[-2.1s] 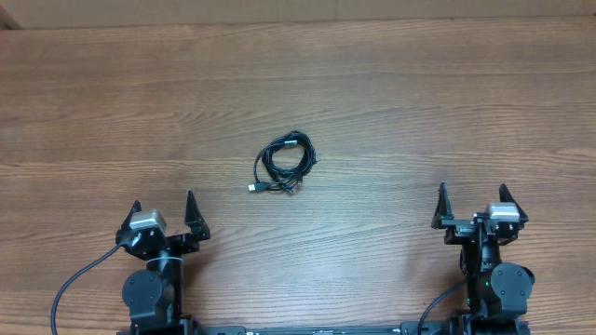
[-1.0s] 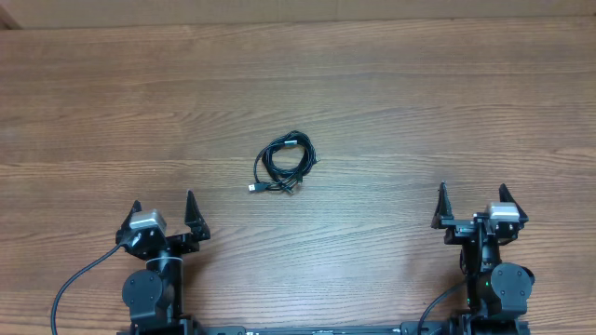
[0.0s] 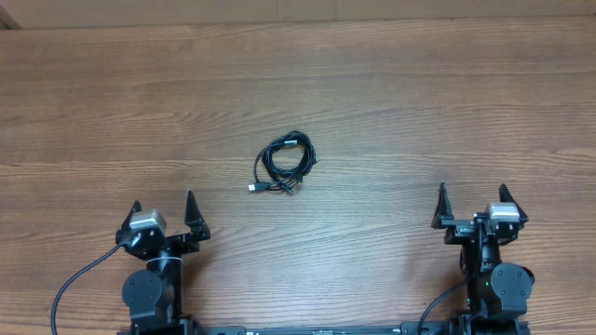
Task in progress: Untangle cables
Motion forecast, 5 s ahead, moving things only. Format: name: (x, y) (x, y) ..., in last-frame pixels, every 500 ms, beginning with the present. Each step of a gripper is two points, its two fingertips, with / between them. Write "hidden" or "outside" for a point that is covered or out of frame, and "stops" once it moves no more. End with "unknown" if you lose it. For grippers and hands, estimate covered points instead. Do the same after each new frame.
robot's left gripper: (141, 203)/(189, 193) (139, 203)/(188, 193) (138, 203)/(187, 194) (142, 190)/(194, 187) (116, 180)/(178, 179) (148, 136)/(202, 143) (219, 135)/(251, 144) (244, 154)/(268, 139) (250, 145)/(282, 144) (249, 145)/(273, 148) (264, 156)/(265, 156)

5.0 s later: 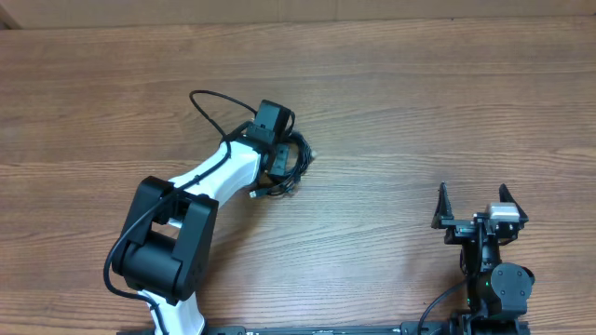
robot's left gripper: (264, 156)/(265, 156) (254, 177)/(289, 153) (257, 166)/(276, 159) (267, 168)/(273, 168) (271, 164)/(277, 165) (274, 167)/(274, 167) (265, 160)/(277, 163) (269, 161)/(276, 163) (270, 164)/(276, 165) (271, 170)/(271, 170) (267, 167)/(267, 167)

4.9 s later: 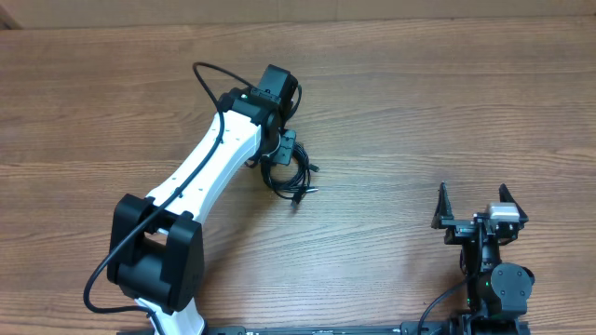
black coiled cable bundle: (287, 171) (300, 181) (314, 194) (314, 194) (314, 194) (315, 196) (317, 197) (318, 197) (317, 197) (292, 198) (276, 159)
robot's left gripper: (271, 156)/(271, 156) (293, 194)/(293, 194) (283, 213)/(326, 210) (281, 198)/(302, 195) (291, 212)/(298, 211) (309, 225)/(309, 225) (318, 238)/(323, 235) (265, 211)/(299, 194) (280, 209)/(295, 204) (269, 197)/(269, 196) (234, 170)/(235, 170)

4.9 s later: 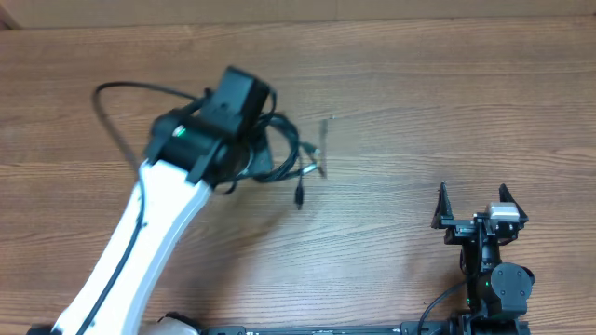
black coiled cable bundle: (278, 151) (265, 191) (275, 195) (278, 191) (278, 185) (278, 185) (277, 188) (278, 189) (280, 189) (283, 190) (294, 197)
robot's left gripper: (245, 163)/(246, 162) (233, 200)/(234, 199) (258, 206)/(259, 206) (246, 200)/(247, 199) (251, 188)/(252, 188) (250, 191)/(250, 191) (249, 194)/(249, 194) (251, 195)/(251, 195) (251, 194)/(252, 194) (255, 195)/(256, 195) (265, 198)/(265, 198)
robot's right gripper: (446, 185)/(500, 186) (425, 190)/(477, 181) (383, 229)/(404, 207) (375, 251)/(383, 230) (376, 247)/(385, 227) (381, 236)/(393, 218) (384, 229)/(400, 211) (398, 207)/(426, 200) (385, 221)/(406, 205) (396, 182)/(421, 168) (340, 230)/(362, 202)

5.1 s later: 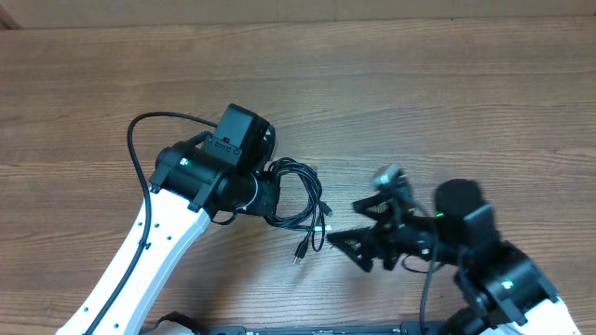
black coiled cable bundle: (296, 199) (297, 198) (301, 196) (307, 192) (318, 189) (335, 194) (335, 181) (316, 182) (319, 192) (318, 198) (310, 199)
robot's left gripper: (268, 199)/(268, 199) (273, 201)/(273, 201) (266, 195)/(267, 195) (282, 188)/(283, 188) (289, 198)/(289, 198) (330, 210)/(330, 210) (302, 179)/(303, 179) (306, 183)/(306, 184) (313, 193)/(313, 194) (310, 202)/(310, 202) (310, 209)/(310, 209)
robot's right gripper: (328, 236)/(349, 208) (310, 226)/(312, 223) (310, 228)/(310, 228) (293, 216)/(293, 216) (313, 194)/(313, 194) (323, 184)/(340, 183) (342, 197)/(378, 192) (367, 209)/(401, 200) (365, 199)/(388, 192) (319, 178)/(338, 174) (312, 180)/(321, 178)

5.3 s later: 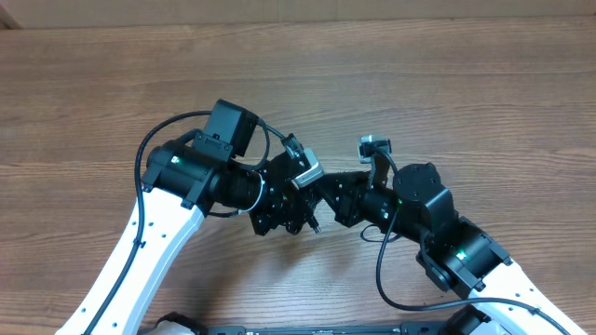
black coiled cable bundle: (305, 199) (321, 196) (336, 192) (345, 192) (329, 202) (318, 212) (318, 213) (315, 214) (313, 218) (310, 219) (305, 224)
robot's left gripper: (310, 213)/(310, 213) (272, 161)/(273, 161) (225, 144)/(229, 141) (288, 181)/(309, 192) (292, 184)/(311, 203) (293, 182)/(306, 197) (277, 166)/(296, 181) (286, 179)/(299, 195) (277, 169)/(290, 187) (296, 194)/(305, 220) (292, 192)/(305, 214)
robot's right gripper: (315, 179)/(315, 179) (354, 202)/(354, 202) (371, 228)/(371, 228) (358, 198)/(358, 198) (337, 197)/(337, 197) (328, 210)/(328, 210) (328, 210)/(328, 210) (327, 213)/(327, 213) (323, 212)/(323, 212) (321, 215)/(321, 215) (317, 217)/(317, 217)

